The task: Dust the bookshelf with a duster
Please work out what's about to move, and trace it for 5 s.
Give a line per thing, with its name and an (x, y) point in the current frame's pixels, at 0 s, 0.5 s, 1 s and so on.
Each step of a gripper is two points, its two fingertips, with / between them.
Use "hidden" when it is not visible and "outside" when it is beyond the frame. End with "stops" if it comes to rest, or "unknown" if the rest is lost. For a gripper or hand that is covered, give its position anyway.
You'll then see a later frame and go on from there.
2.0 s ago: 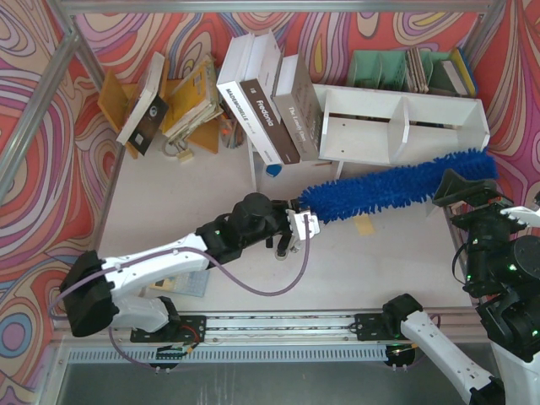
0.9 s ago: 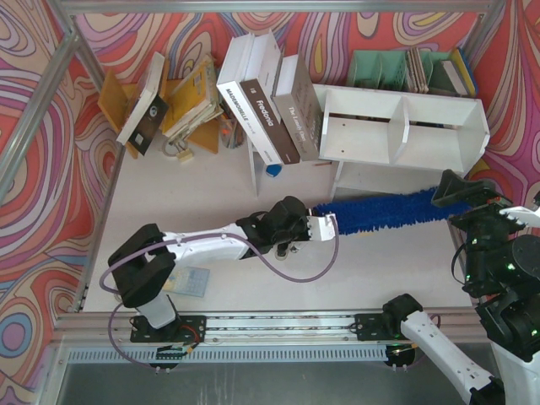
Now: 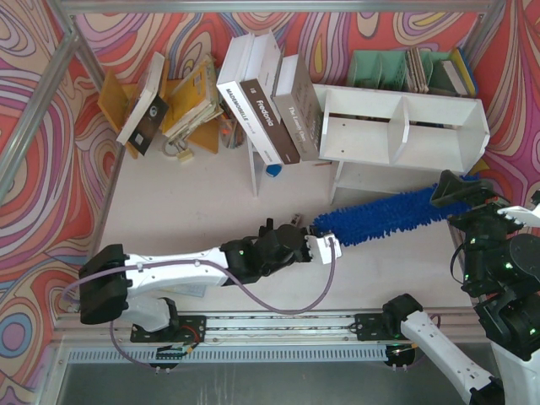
blue fluffy duster: (386, 215) (370, 212) (358, 202) (344, 192) (342, 195) (341, 197) (348, 197) (367, 203) (354, 203) (348, 195) (375, 206)
robot's left gripper: (311, 230)/(313, 239) (300, 248)/(304, 255) (306, 249)/(313, 255) (309, 249)/(317, 254) (306, 254)/(313, 258) (303, 262)/(310, 266) (303, 258)/(311, 262) (315, 263)/(322, 269) (307, 261)/(313, 267) (296, 254)/(303, 260) (328, 263)/(334, 269)
robot's right gripper: (447, 171)/(479, 190) (438, 178)/(472, 196) (421, 183)/(457, 199) (408, 192)/(439, 208) (403, 191)/(433, 207) (403, 191)/(433, 207) (403, 191)/(434, 208) (404, 191)/(435, 208) (405, 191)/(436, 208) stops

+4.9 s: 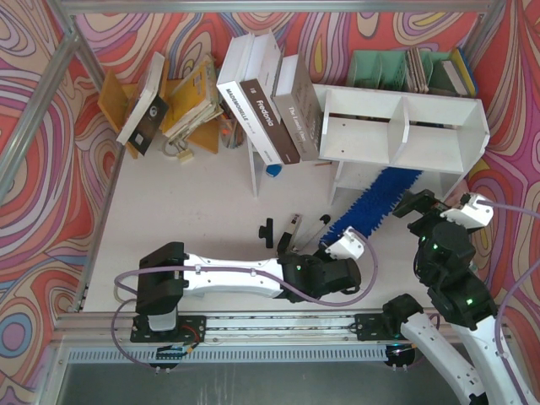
blue fluffy duster: (375, 202) (376, 213) (345, 192) (364, 193) (372, 196) (378, 203) (384, 211) (384, 223) (357, 211) (337, 195) (340, 196)
robot's left gripper: (320, 260)/(327, 266) (322, 263)/(328, 269) (299, 253)/(306, 258) (316, 254)/(323, 259) (322, 254)/(328, 259) (300, 246)/(307, 250) (322, 251)/(328, 256) (329, 263)/(334, 270) (304, 266)/(310, 273) (285, 264)/(293, 269) (287, 271)/(294, 275)

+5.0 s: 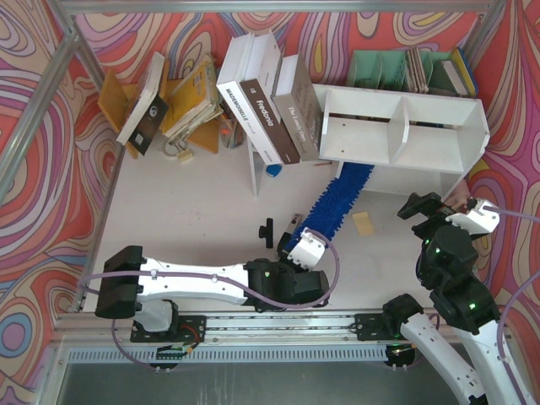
blue fluffy duster: (340, 196) (336, 194) (338, 194) (341, 203) (345, 211) (355, 224) (370, 243) (377, 245) (382, 239) (373, 238) (349, 220)
robot's left gripper: (287, 270)/(294, 275) (289, 254)/(297, 259) (290, 259)/(297, 264) (285, 266)/(291, 272) (286, 262)/(292, 269) (293, 269)/(299, 276) (302, 280)/(307, 288) (309, 277)/(313, 285) (317, 273)/(321, 281) (310, 275)/(314, 282) (297, 265)/(303, 272)

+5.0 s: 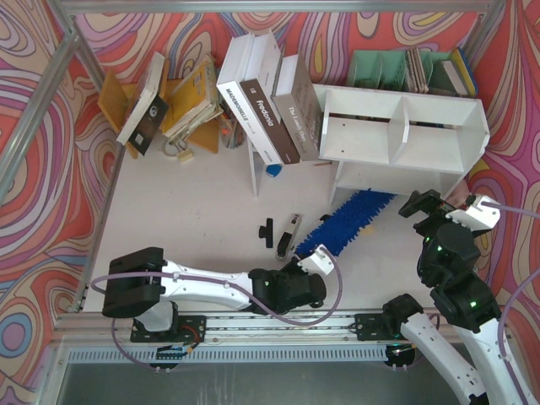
blue fluffy duster: (348, 219) (328, 215) (361, 224) (371, 228) (359, 222) (358, 222) (370, 226) (366, 222) (364, 220) (351, 218) (331, 213)
robot's left gripper: (296, 266)/(301, 272) (280, 268)/(287, 273) (310, 264)/(316, 271) (319, 265)/(324, 271) (293, 264)/(299, 270) (321, 263)/(326, 270) (312, 263)/(318, 270) (291, 260)/(297, 267) (323, 259)/(329, 266) (301, 261)/(307, 267) (280, 270)/(287, 275)

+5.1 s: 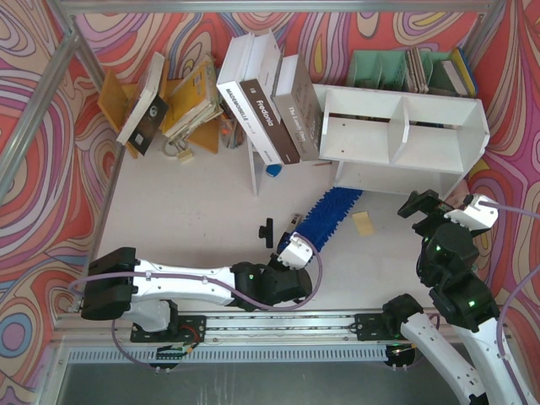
blue fluffy duster: (327, 213) (329, 217) (327, 216) (326, 215) (329, 217) (337, 215) (359, 223) (375, 236) (379, 237) (376, 225) (379, 226)
robot's left gripper: (279, 271)/(286, 276) (274, 279)/(280, 284) (273, 270)/(280, 275) (272, 270)/(279, 276) (276, 273)/(282, 278) (285, 264)/(292, 269) (318, 271)/(324, 277) (323, 278)/(329, 285) (321, 280)/(326, 286) (323, 263)/(329, 269) (326, 267)/(331, 273)

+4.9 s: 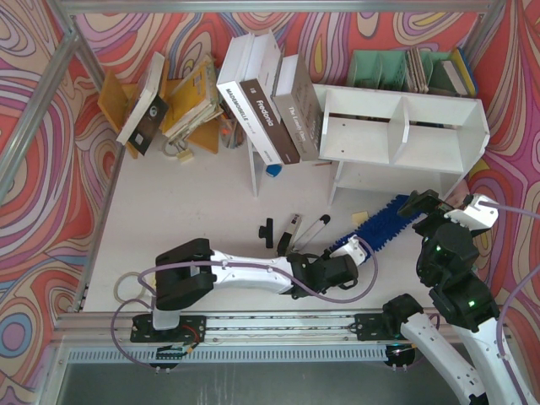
blue fluffy duster: (380, 228) (376, 218) (375, 218) (358, 227) (326, 221) (298, 216) (302, 217) (302, 213) (308, 217) (313, 222) (303, 227)
robot's left gripper: (324, 269)/(329, 276) (328, 256)/(334, 262) (328, 257)/(334, 263) (303, 266)/(308, 273) (261, 264)/(266, 272) (234, 259)/(240, 267) (244, 266)/(249, 273) (240, 255)/(246, 262) (250, 269)/(256, 276) (257, 274)/(263, 281) (243, 290)/(250, 296)

